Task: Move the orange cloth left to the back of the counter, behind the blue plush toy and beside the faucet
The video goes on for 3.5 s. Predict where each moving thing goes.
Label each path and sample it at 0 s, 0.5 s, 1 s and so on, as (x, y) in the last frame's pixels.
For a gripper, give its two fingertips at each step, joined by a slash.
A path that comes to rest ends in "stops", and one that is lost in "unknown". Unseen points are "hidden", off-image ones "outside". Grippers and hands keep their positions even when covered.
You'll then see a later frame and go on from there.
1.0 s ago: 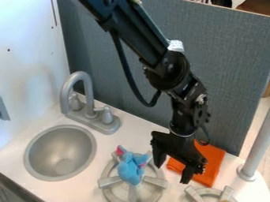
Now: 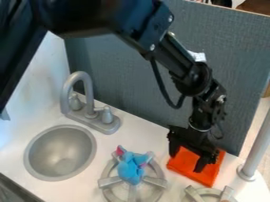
orange cloth: (197, 162) (197, 162) (197, 162) (194, 161) (180, 153) (166, 144) (152, 136) (138, 137)
black robot gripper: (173, 157)/(196, 172) (174, 157)/(197, 171) (176, 157)/(198, 170) (175, 156)/(196, 168) (161, 149)/(182, 160) (148, 141)/(168, 153) (135, 134)/(154, 146) (117, 125)/(137, 136)

